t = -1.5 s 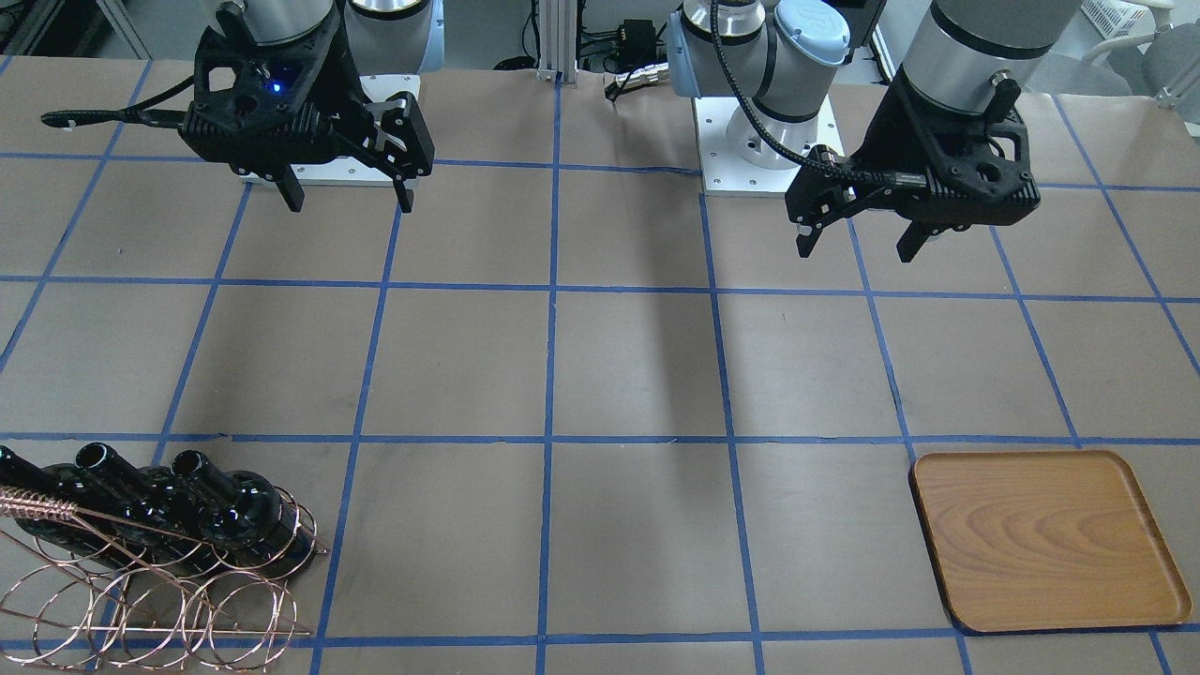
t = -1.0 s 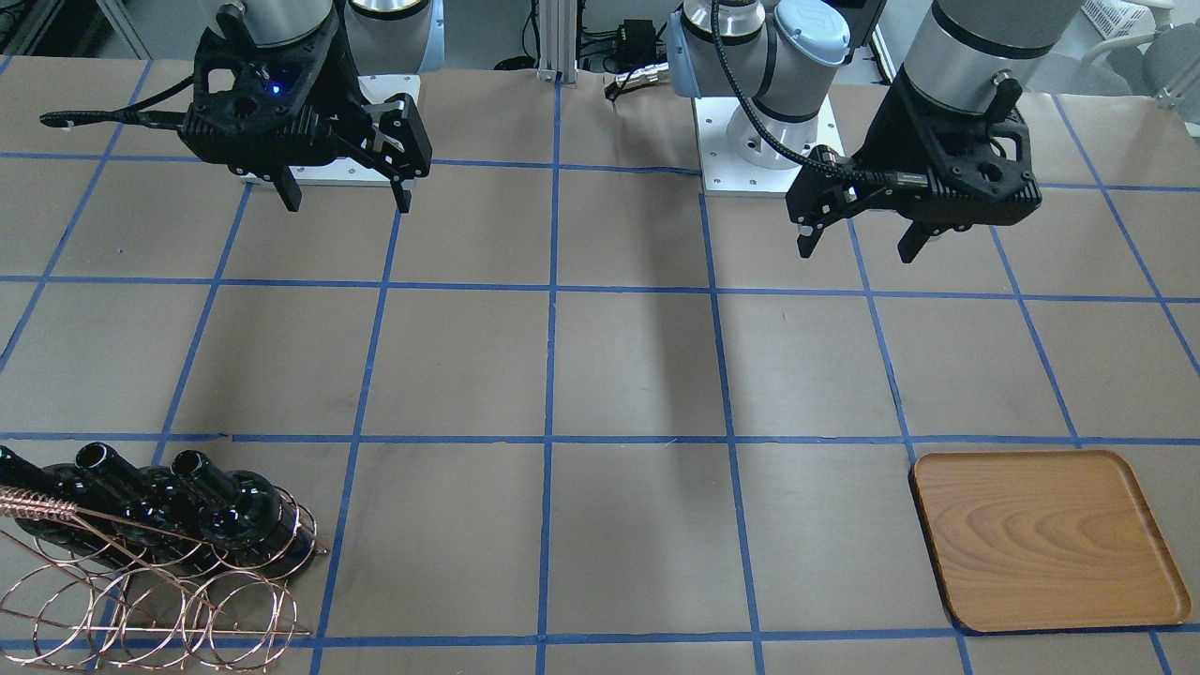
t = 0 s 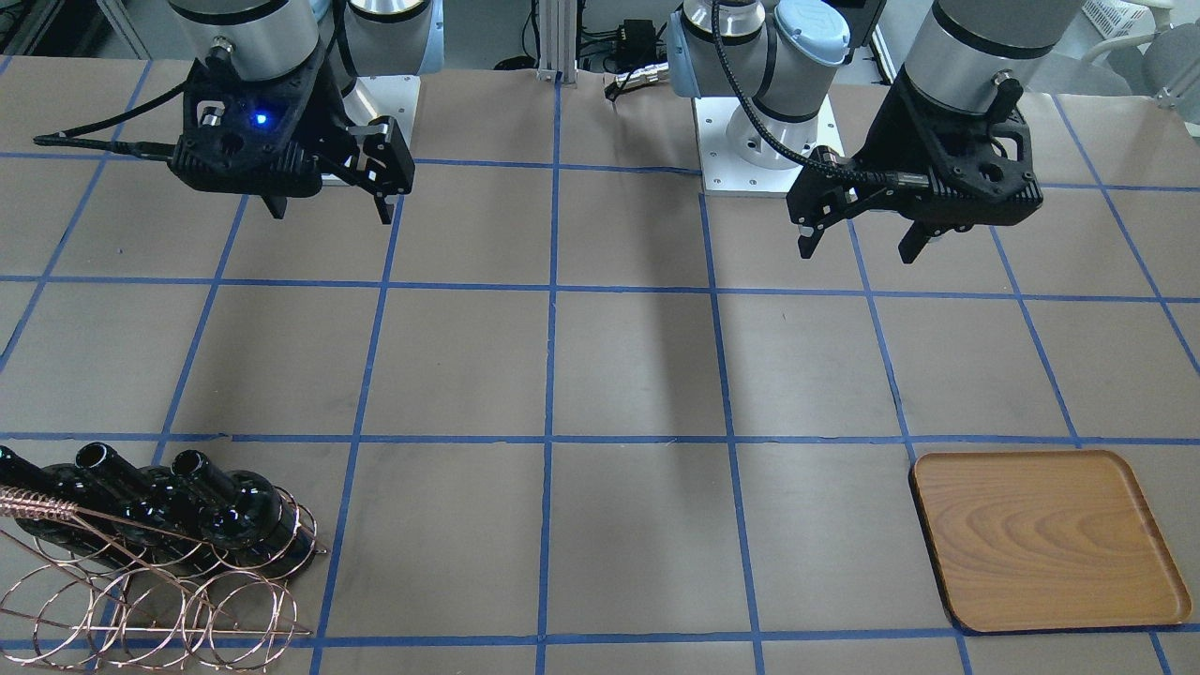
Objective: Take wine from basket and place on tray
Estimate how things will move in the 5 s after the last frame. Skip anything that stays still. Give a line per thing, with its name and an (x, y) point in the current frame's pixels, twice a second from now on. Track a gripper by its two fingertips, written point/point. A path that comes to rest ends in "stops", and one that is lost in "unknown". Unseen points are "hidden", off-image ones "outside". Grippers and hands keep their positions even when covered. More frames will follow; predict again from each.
dark wine bottle: (161, 506) (161, 506) (161, 506) (161, 506) (160, 505) (145, 498) (131, 490) (128, 440) (178, 339) (329, 335) (480, 331)
robot's left gripper: (900, 257)/(807, 253) (899, 258)/(807, 254) (899, 260)/(806, 256) (900, 260)/(807, 256) (900, 260)/(808, 256) (900, 261)/(808, 257) (901, 261)/(808, 257) (901, 261)/(809, 258) (902, 262)/(809, 258) (914, 263)/(821, 261) (963, 266)/(872, 267)
robot's right gripper: (361, 241)/(260, 233) (240, 366)/(135, 358) (149, 435)/(47, 433) (153, 466)/(65, 465) (157, 474)/(78, 472) (139, 475)/(96, 473) (109, 464)/(71, 463) (51, 391)/(7, 388) (125, 258)/(85, 253) (342, 250)/(309, 244) (510, 271)/(482, 263)

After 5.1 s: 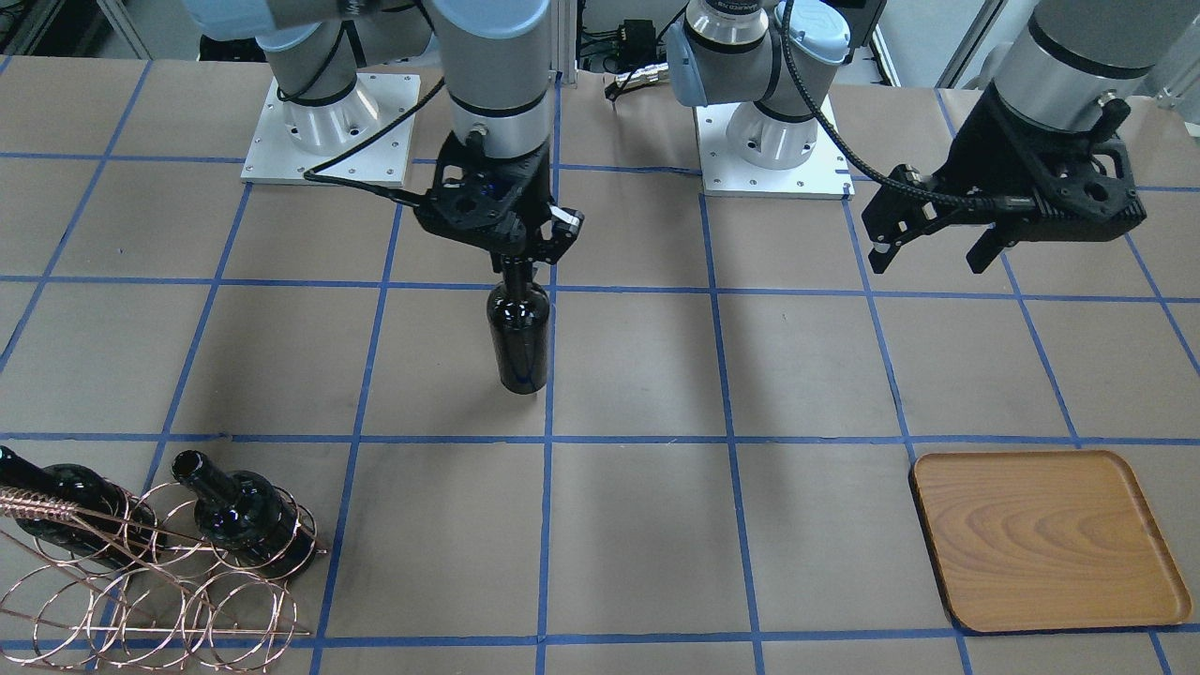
dark wine bottle: (519, 330) (541, 326) (563, 322) (574, 321) stops
robot's left gripper: (977, 266)/(887, 267) (1016, 269)/(927, 273) (1016, 269)/(927, 273) (995, 266)/(908, 268) (982, 263)/(897, 264) (937, 279)/(848, 275) (786, 257)/(694, 245) (684, 248)/(597, 236) (643, 254)/(561, 241) (617, 273)/(539, 259) (609, 284)/(540, 270)
robot's right gripper: (543, 270)/(516, 262) (582, 256)/(555, 248) (588, 260)/(562, 251) (609, 269)/(551, 251) (579, 271)/(497, 253) (432, 257)/(336, 245) (365, 234)/(263, 227) (374, 215)/(274, 211) (370, 202)/(270, 196) (368, 196)/(268, 189) (367, 194)/(267, 187)

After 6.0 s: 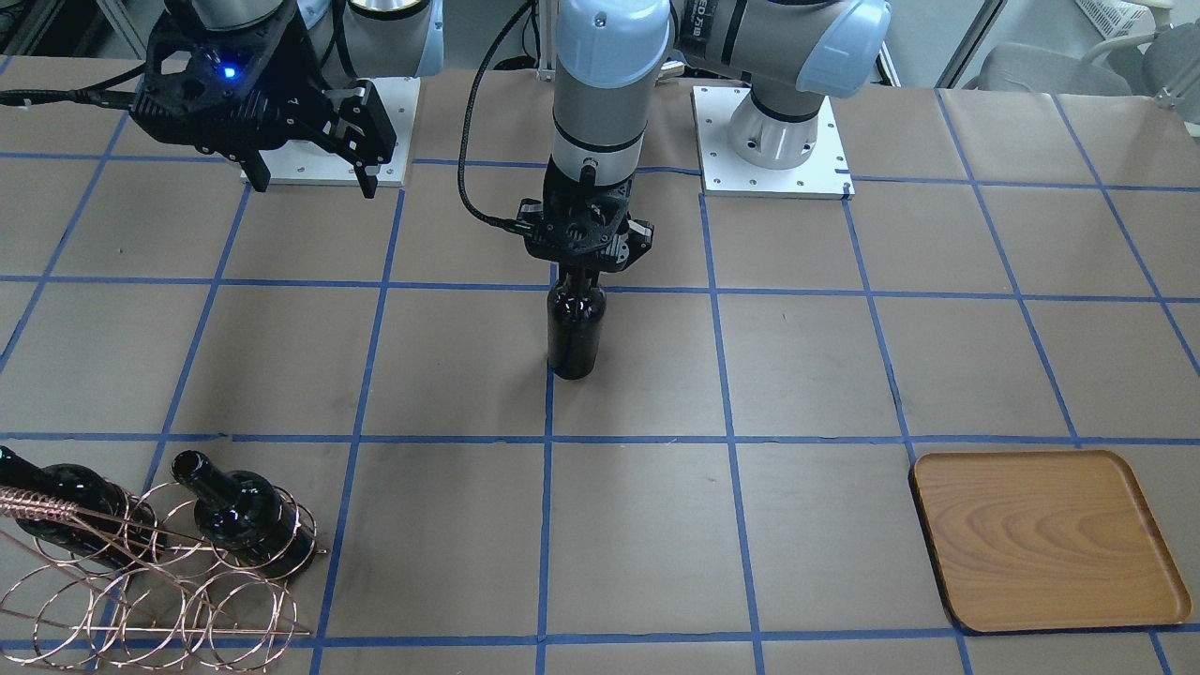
dark wine bottle: (576, 319) (586, 325) (717, 365) (850, 408) (935, 444) (1021, 480) (1091, 511) stops
robot's left gripper: (592, 282)/(565, 277) (625, 289)/(596, 283) (778, 332)/(746, 325) (1005, 396)/(971, 390) (1152, 446)/(1118, 440) (1185, 475)/(1152, 470) (1183, 482)/(1151, 477) (1182, 485)/(1150, 481) (1178, 486)/(1147, 481) outside/(1137, 471) outside/(1114, 405)

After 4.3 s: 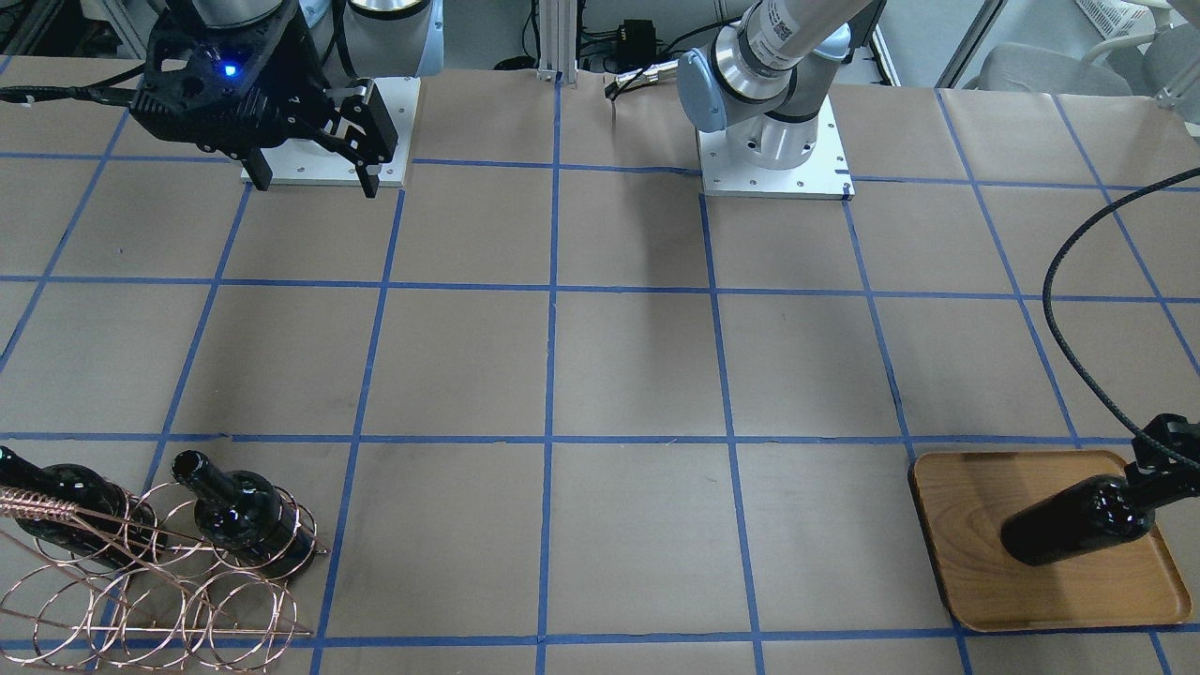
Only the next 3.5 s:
robot's left gripper: (1184, 486)/(1143, 480) outside/(1134, 435) (1134, 378)/(1034, 364) (973, 311)/(874, 311) (913, 262)/(816, 263) (900, 227)/(806, 227) stops
robot's right gripper: (368, 194)/(268, 187) (368, 194)/(268, 187) (368, 194)/(269, 187) (368, 197)/(268, 190) (365, 205)/(264, 198) (355, 209)/(253, 202) (307, 210)/(203, 199) (310, 207)/(205, 196)

